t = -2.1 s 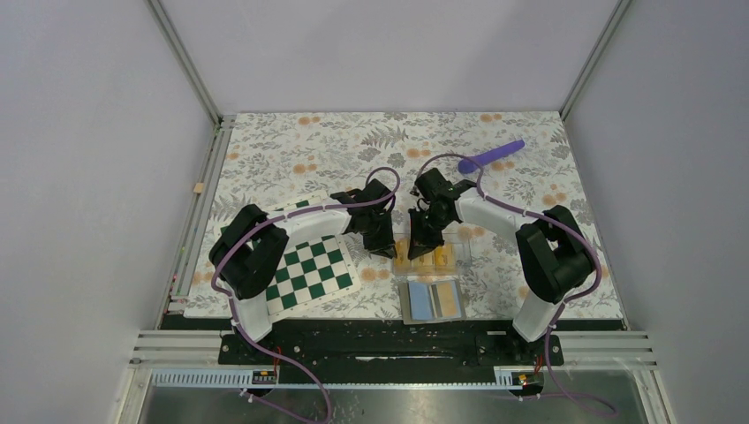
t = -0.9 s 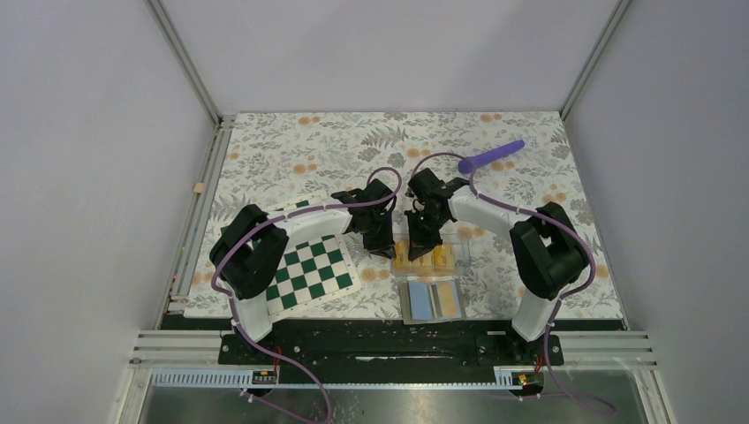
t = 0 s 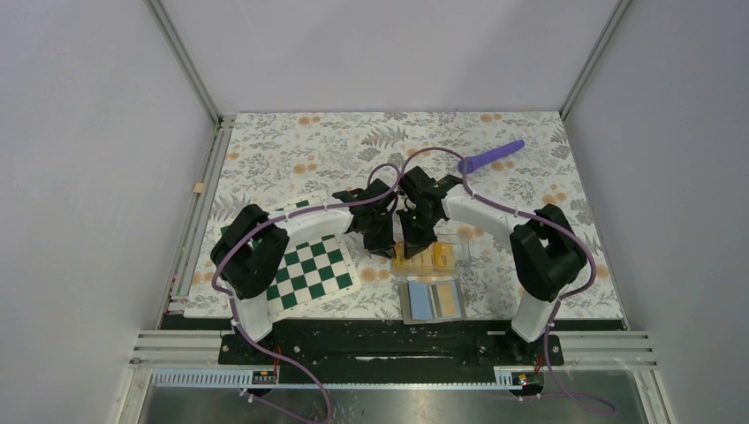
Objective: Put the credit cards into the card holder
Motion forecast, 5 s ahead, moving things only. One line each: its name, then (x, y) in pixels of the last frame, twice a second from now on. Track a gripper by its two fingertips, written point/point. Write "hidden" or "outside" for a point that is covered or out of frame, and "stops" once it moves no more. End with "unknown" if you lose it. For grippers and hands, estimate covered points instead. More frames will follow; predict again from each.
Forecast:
robot's right gripper: (406, 257)/(406, 257) (407, 257)/(411, 257) (410, 259)/(410, 259) (404, 257)/(404, 257) (399, 256)/(399, 256) (395, 258)/(405, 259) (400, 265)/(406, 266) (392, 262)/(404, 263) (394, 256)/(404, 257) (400, 257)/(410, 257) (401, 260)/(410, 261)

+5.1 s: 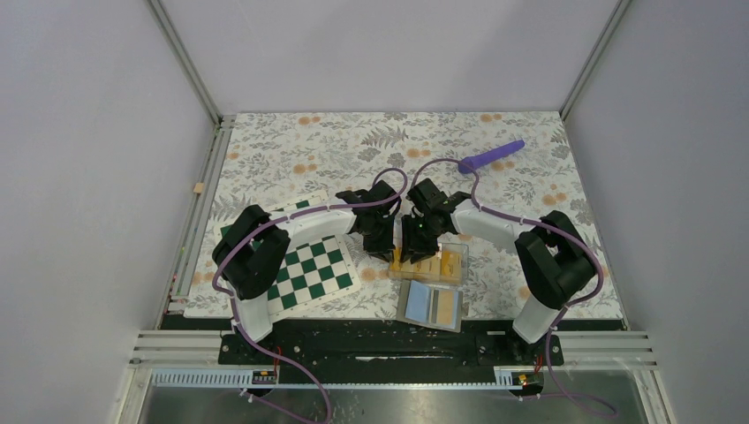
robot's right gripper: (401, 261)/(410, 261) (397, 257)/(405, 257) (400, 260)/(408, 261) (397, 259)/(406, 260) (427, 259)/(437, 261) (424, 264)/(428, 265) (416, 258)/(419, 258) (416, 261)/(420, 262) (413, 260)/(413, 260) (417, 258)/(419, 258) (432, 261)/(447, 265)

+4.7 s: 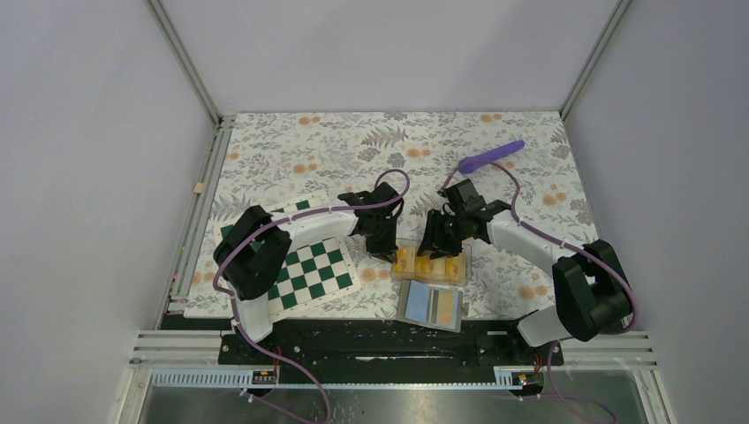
robot's left gripper: (394, 261)/(395, 261) (389, 261)/(398, 261) (404, 244)/(411, 244) (422, 264)/(428, 264) (420, 266)/(431, 266) (420, 267)/(427, 267) (429, 263)/(432, 263) (425, 252)/(429, 252) (419, 259)/(424, 259) (420, 262)/(428, 261) (427, 262)/(432, 261)
robot's right gripper: (419, 254)/(430, 256) (433, 263)/(447, 266) (437, 264)/(443, 266) (439, 264)/(443, 265) (440, 266)/(440, 266) (439, 265)/(439, 265) (442, 266)/(442, 266) (436, 261)/(450, 264) (440, 263)/(441, 264) stops

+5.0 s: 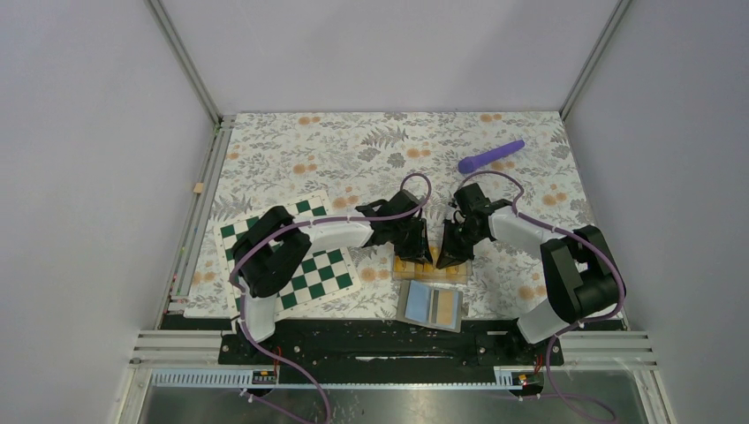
orange credit card: (432, 264) (435, 264) (439, 264) (446, 266) (443, 251) (420, 242) stops
robot's left gripper: (427, 262)/(432, 261) (432, 262)/(433, 262) (442, 262)/(442, 262) (447, 268)/(452, 267) (442, 261)/(442, 260) (414, 245)/(415, 245) (414, 242)/(415, 242) (412, 243)/(412, 243) stops
robot's right gripper: (438, 266)/(438, 266) (438, 266)/(439, 266) (442, 257)/(452, 259) (449, 251)/(464, 254) (447, 237)/(468, 243) (436, 238)/(459, 244) (424, 242)/(433, 249) (426, 245)/(426, 246) (420, 247)/(426, 251) stops

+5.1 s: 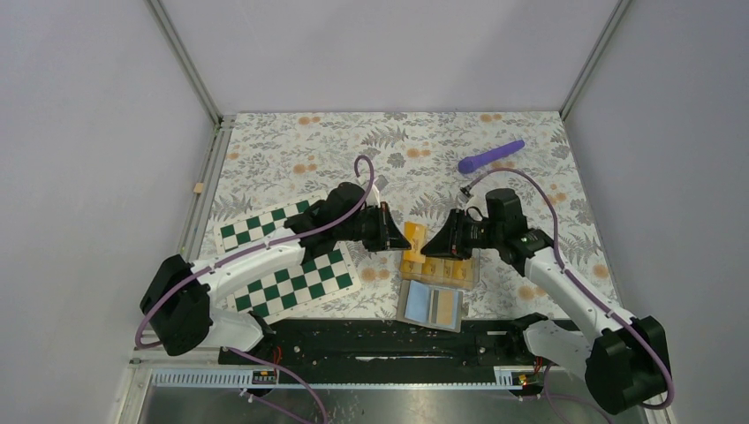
orange credit card: (414, 241) (418, 240) (419, 234) (425, 234) (433, 239) (441, 246) (447, 256) (451, 267) (452, 285) (446, 291) (440, 292)
robot's left gripper: (410, 246)/(410, 246) (413, 245)/(414, 245) (416, 240)/(416, 240) (420, 239)/(421, 239) (424, 245)/(424, 245) (415, 260)/(415, 260) (409, 261)/(421, 258) (400, 265)/(415, 263) (392, 305)/(412, 303) (405, 303)/(408, 303) (400, 303)/(401, 303)
robot's right gripper: (421, 250)/(423, 252) (426, 248)/(428, 250) (427, 240)/(429, 243) (424, 234)/(426, 237) (429, 242)/(429, 242) (441, 248)/(441, 248) (448, 256)/(448, 256) (454, 267)/(454, 267) (450, 289)/(450, 289) (443, 297)/(443, 297) (439, 300)/(439, 300)

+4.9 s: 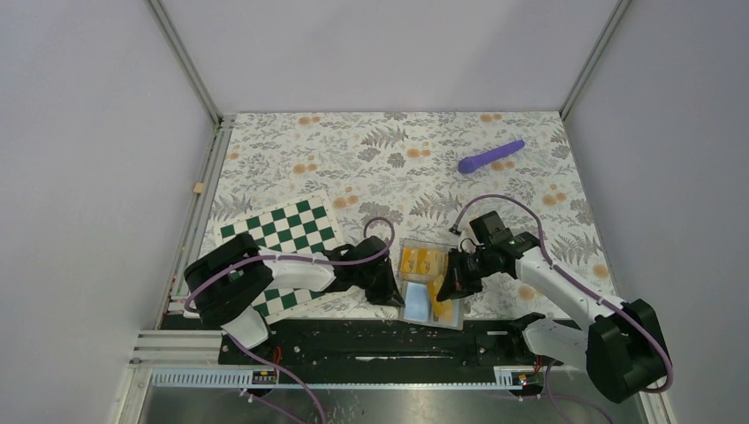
orange credit card: (440, 295) (438, 279) (438, 290) (433, 287) (429, 285) (429, 290) (430, 295) (432, 301) (434, 302) stops
clear plastic box of orange cards: (438, 262) (435, 248) (434, 243) (434, 242) (435, 243) stops
robot's right gripper: (438, 299)/(438, 299) (441, 284)/(441, 284) (437, 292)/(437, 292) (428, 287)/(428, 287) (426, 287)/(426, 287) (426, 295)/(426, 295) (425, 296)/(425, 296) (430, 304)/(430, 304) (426, 305)/(426, 305) (426, 311)/(435, 313) (422, 312)/(435, 315)

